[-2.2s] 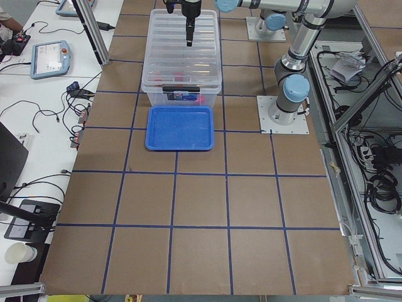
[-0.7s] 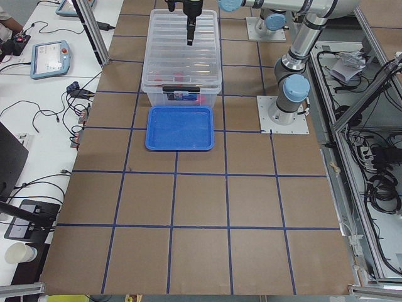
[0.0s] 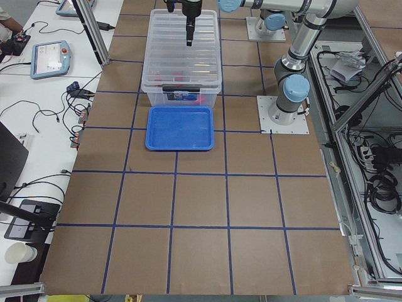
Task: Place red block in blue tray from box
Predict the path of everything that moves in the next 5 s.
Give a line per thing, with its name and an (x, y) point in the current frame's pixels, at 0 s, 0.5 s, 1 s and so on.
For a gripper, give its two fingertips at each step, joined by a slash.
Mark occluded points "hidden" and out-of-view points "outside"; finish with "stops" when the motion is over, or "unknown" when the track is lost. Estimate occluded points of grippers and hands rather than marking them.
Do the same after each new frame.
clear plastic box lid: (183, 48) (183, 48) (183, 48) (183, 46) (183, 42) (183, 36) (183, 31) (183, 25) (184, 22) stops
robot's left gripper: (189, 46)/(190, 34) (190, 48)/(191, 36) (190, 50)/(191, 38) (190, 50)/(190, 38) (190, 50)/(191, 38) (191, 50)/(191, 37) (189, 48)/(190, 36) (187, 51)/(188, 39) (183, 58)/(183, 45) (183, 67)/(182, 54) (179, 73)/(179, 60)
robot's right gripper: outside (180, 8)/outside (180, 14)/(182, 5) (180, 16)/(182, 7) (179, 12)/(181, 4) (178, 7)/outside (178, 2)/outside outside outside stops

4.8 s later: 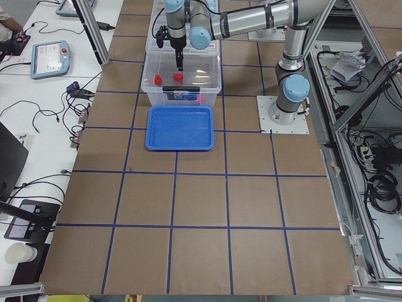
red block: hidden hidden hidden hidden hidden hidden hidden (178, 81) (177, 83) (176, 85) (178, 99)
robot's left gripper: (181, 71)/(181, 59) (179, 76)/(178, 64) (180, 84)/(179, 72) (181, 91)/(180, 79) (178, 95)/(177, 84) (178, 96)/(178, 89) (177, 91)/(176, 87) (173, 80)/(173, 76) (173, 70)/(173, 65) (172, 90)/(172, 84) (173, 108)/(174, 102)

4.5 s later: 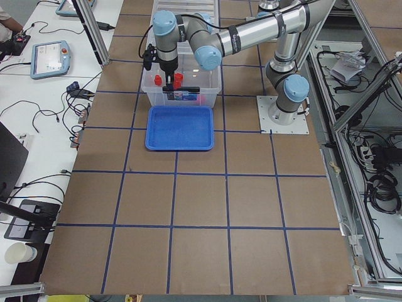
clear plastic box lid: (184, 20) (184, 20) (184, 20) (184, 20) (184, 20) (184, 23) (184, 27) (184, 32) (183, 40) (183, 46) (183, 48)
red block: (176, 85) (179, 100) (181, 115) (183, 127) (182, 129) stops
robot's left gripper: (172, 91)/(172, 86) (173, 110)/(174, 104) (177, 127)/(177, 121) (181, 131)/(181, 125) (177, 125)/(179, 111) (177, 86)/(179, 72) (184, 55)/(185, 43) (185, 52)/(187, 40) (184, 53)/(186, 41) stops
robot's right gripper: outside outside outside outside outside outside outside (183, 1)/outside (182, 7)/outside (182, 11)/(185, 3) (182, 12)/(185, 4)

